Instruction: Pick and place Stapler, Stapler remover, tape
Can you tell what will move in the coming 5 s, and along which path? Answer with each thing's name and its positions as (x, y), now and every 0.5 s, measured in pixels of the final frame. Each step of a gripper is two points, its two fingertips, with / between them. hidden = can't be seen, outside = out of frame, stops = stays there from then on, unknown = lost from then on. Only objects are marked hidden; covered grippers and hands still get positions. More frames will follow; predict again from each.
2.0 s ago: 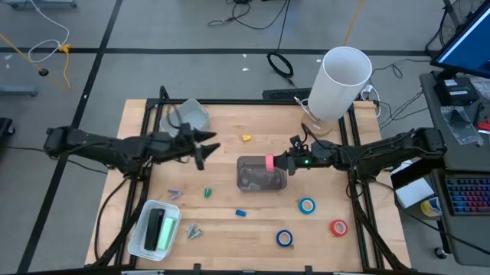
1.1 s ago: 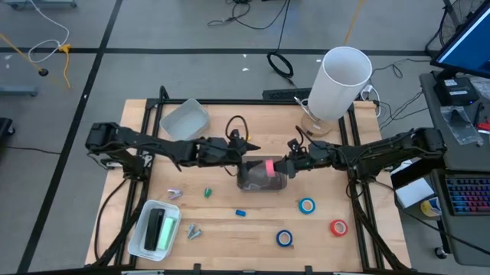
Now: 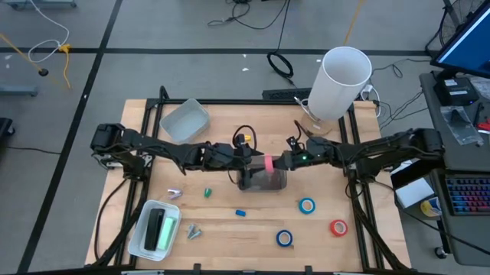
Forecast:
pink tape roll: (269, 164) (267, 168) (266, 169) (265, 167) (262, 166) (254, 163) (227, 141) hidden hidden (176, 125) (176, 127)
robot's left gripper: (265, 154)/(266, 167) (263, 153)/(265, 166) (262, 150)/(263, 164) (263, 150)/(265, 163) (265, 156)/(265, 161) (256, 158)/(256, 160) (211, 126)/(212, 127) (178, 110)/(179, 111) (171, 119)/(173, 120) (170, 123)/(171, 124) (169, 124)/(171, 125)

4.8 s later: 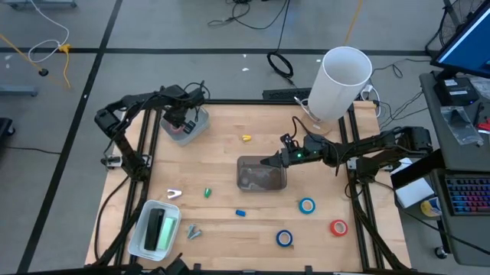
robot's left gripper: (170, 124)/(171, 125) (168, 124)/(172, 126) (168, 125)/(173, 129) (172, 116)/(177, 121) (196, 112)/(201, 117) (218, 119)/(222, 125) (210, 134)/(214, 139) (207, 138)/(210, 144) stops
robot's right gripper: (260, 162)/(260, 162) (260, 162)/(260, 162) (260, 162)/(261, 162) (260, 162)/(261, 162) (261, 167)/(261, 167) (267, 170)/(265, 169) (288, 180)/(289, 177) (312, 198)/(314, 195) (316, 206)/(319, 203) (313, 202)/(318, 200) (311, 203)/(315, 201)

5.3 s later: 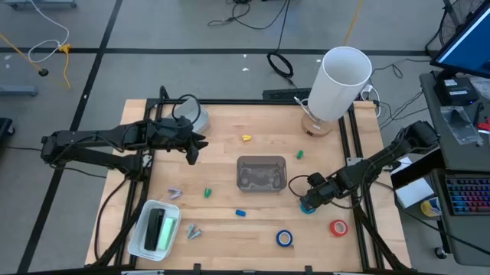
light blue tape roll: (307, 205) (307, 205) (297, 205) (281, 175) (272, 153) (260, 152) (248, 155) (245, 161) (219, 147) hidden hidden
robot's left gripper: (207, 137)/(210, 143) (207, 137)/(210, 143) (207, 138)/(210, 143) (231, 147)/(232, 154) (247, 151)/(248, 157) (251, 153)/(252, 159) (251, 155)/(251, 161) (249, 167)/(248, 168) (223, 152)/(224, 153) (195, 115)/(196, 116) (194, 116)/(195, 117)
robot's right gripper: (310, 203)/(315, 201) (310, 204)/(314, 201) (304, 205)/(305, 205) (278, 173)/(278, 173) (272, 147)/(273, 146) (258, 148)/(258, 147) (247, 153)/(247, 152) (247, 160)/(247, 156) (252, 179)/(251, 175) (251, 177)/(250, 173) (250, 173)/(250, 169)

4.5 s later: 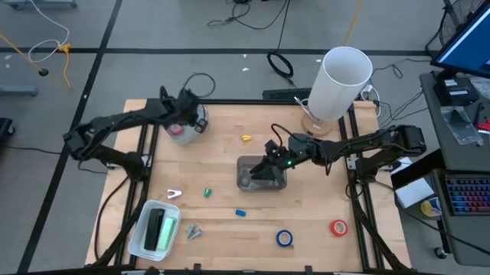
robot's left gripper: (195, 115)/(196, 116) (194, 116)/(195, 117) (195, 114)/(198, 116) (195, 115)/(198, 117) (195, 115)/(198, 117) (195, 114)/(198, 117) (193, 112)/(200, 119) (196, 115)/(204, 122) (202, 102)/(211, 110) (209, 102)/(215, 112) (214, 105)/(219, 116)
robot's right gripper: (251, 177)/(250, 173) (250, 173)/(250, 169) (250, 174)/(250, 170) (250, 174)/(250, 170) (250, 175)/(250, 171) (250, 175)/(250, 171) (251, 175)/(250, 171) (270, 198)/(270, 197) (306, 203)/(311, 201) (329, 216)/(335, 213) (334, 234)/(342, 231)

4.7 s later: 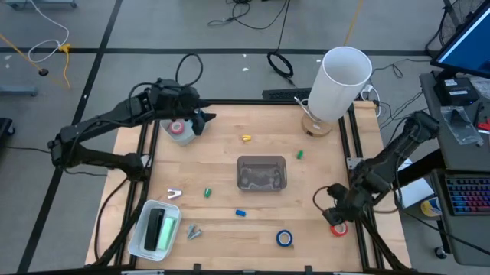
red tape roll: (338, 228) (338, 227) (337, 227) (336, 226) (336, 226) (323, 228) (300, 193) (290, 172) (281, 161) (273, 156) (264, 160)
robot's left gripper: (212, 104)/(217, 114) (214, 106)/(219, 117) (214, 106)/(219, 117) (215, 110)/(219, 122) (215, 110)/(219, 122) (214, 111)/(220, 121) (217, 118)/(222, 127) (232, 133)/(233, 145) (257, 151)/(258, 163) (266, 159)/(268, 170) (267, 161)/(269, 171)
robot's right gripper: (334, 223)/(341, 219) (331, 237)/(340, 234) (327, 229)/(336, 227) (326, 229)/(334, 228) (325, 230)/(332, 228) (318, 231)/(319, 230) (296, 199)/(296, 199) (293, 168)/(292, 167) (280, 165)/(280, 164) (272, 160)/(272, 159) (263, 164)/(263, 163)

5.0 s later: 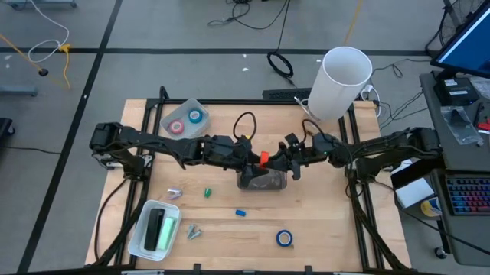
red tape roll: (264, 160) (263, 159) (261, 158) (260, 157) hidden hidden hidden hidden hidden hidden (183, 120)
robot's left gripper: (267, 161)/(269, 171) (266, 172)/(266, 174) (260, 171)/(260, 173) (257, 162)/(258, 163) (233, 139)/(234, 140) (195, 110)/(197, 111) (190, 111)/(191, 112) (189, 119)/(190, 120) (189, 119)/(190, 120) (185, 124)/(187, 126) (185, 121)/(191, 126)

